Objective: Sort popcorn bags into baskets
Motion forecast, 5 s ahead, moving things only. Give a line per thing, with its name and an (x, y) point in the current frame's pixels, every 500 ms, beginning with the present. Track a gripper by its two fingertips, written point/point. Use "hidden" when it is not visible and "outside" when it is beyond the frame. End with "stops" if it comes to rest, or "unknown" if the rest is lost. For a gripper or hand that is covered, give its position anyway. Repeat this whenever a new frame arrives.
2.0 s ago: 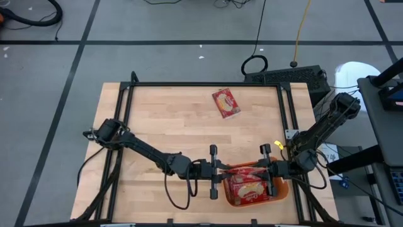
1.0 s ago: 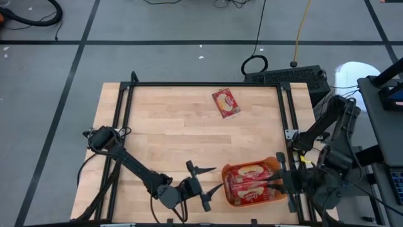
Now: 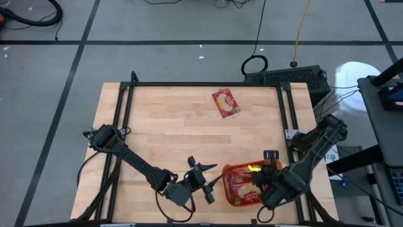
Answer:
red popcorn bag: (246, 181) (245, 181) (245, 182) (246, 181) (247, 180) (247, 179) (248, 178) (249, 177) stops
robot's left gripper: (218, 165)/(223, 175) (218, 163)/(223, 173) (219, 164)/(224, 174) (219, 164)/(224, 174) (219, 165)/(224, 175) (219, 165)/(224, 175) (218, 164)/(223, 174) (218, 163)/(223, 173) (213, 150)/(219, 158) (214, 151)/(220, 159) (216, 139)/(222, 147)
robot's right gripper: (262, 171)/(262, 170) (260, 173)/(260, 172) (258, 181)/(258, 177) (258, 184)/(257, 177) (250, 180)/(250, 176) (247, 186)/(247, 185) (242, 173)/(242, 172) (240, 176)/(240, 176) (238, 134)/(238, 134) (235, 110)/(235, 110) (235, 113)/(238, 108)

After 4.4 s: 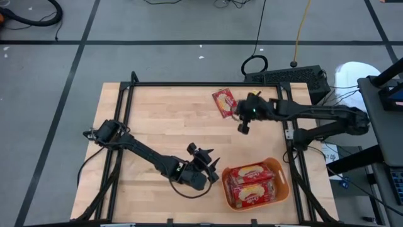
red popcorn bag: (226, 103) (226, 103) (226, 103) (226, 103) (226, 103) (226, 103) (224, 103) (220, 113) (216, 120) (215, 122) (214, 124)
robot's left gripper: (214, 150)/(220, 158) (214, 143)/(220, 151) (219, 137)/(225, 144) (219, 144)/(224, 152) (219, 146)/(225, 154) (220, 147)/(225, 155) (220, 148)/(225, 156) (211, 141)/(217, 149) (208, 135)/(213, 146) (210, 133)/(214, 143) (211, 128)/(214, 137)
robot's right gripper: (234, 113)/(234, 113) (235, 114)/(237, 109) (233, 112)/(238, 106) (231, 110)/(237, 105) (233, 109)/(239, 105) (235, 113)/(240, 109) (235, 113)/(235, 112) (227, 125)/(227, 125) (224, 129)/(224, 129) (223, 131)/(223, 131) (221, 132)/(221, 132)

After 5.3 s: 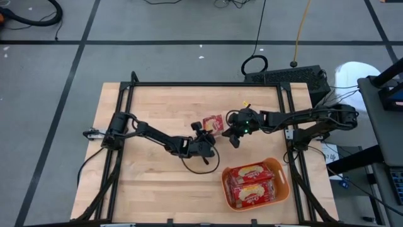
red popcorn bag: (213, 125) (220, 136) (226, 147) (231, 156) (231, 158) (232, 159) (237, 162) (245, 174) (247, 175) (249, 175) (250, 174)
robot's left gripper: (212, 130)/(213, 133) (216, 137)/(217, 139) (225, 150)/(226, 152) (225, 159)/(226, 161) (226, 162)/(227, 163) (225, 158)/(227, 163) (213, 156)/(221, 171) (213, 158)/(219, 170) stops
robot's right gripper: (221, 134)/(221, 134) (227, 138)/(227, 134) (245, 155)/(243, 143) (237, 162)/(236, 151) (231, 161)/(231, 155) (232, 158)/(232, 157) (243, 160)/(242, 159) (255, 173)/(255, 172) (255, 175)/(254, 174) (255, 179)/(255, 172) (253, 174)/(252, 166)

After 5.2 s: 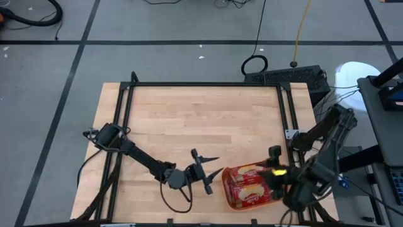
robot's left gripper: (219, 158)/(223, 168) (227, 153)/(228, 156) (213, 144)/(213, 146) (197, 145)/(197, 147) (185, 142)/(185, 144) (175, 143)/(175, 145) (169, 145)/(169, 146) (166, 144)/(166, 145) (165, 143)/(165, 145) (166, 141)/(166, 142) (163, 134)/(164, 136)
robot's right gripper: (255, 171)/(255, 164) (254, 159)/(254, 159) (257, 158)/(257, 158) (259, 157)/(259, 157) (258, 158)/(258, 158) (257, 159)/(257, 159) (256, 152)/(256, 152) (255, 146)/(255, 146) (253, 134)/(253, 134) (252, 130)/(252, 130) (253, 130)/(253, 130)

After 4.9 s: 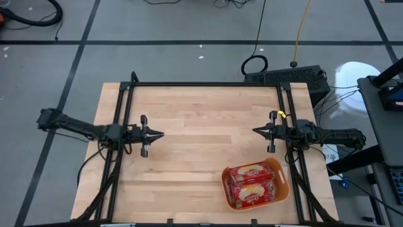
robot's left gripper: (164, 134)/(164, 136) (160, 133)/(160, 135) (158, 130)/(158, 132) stops

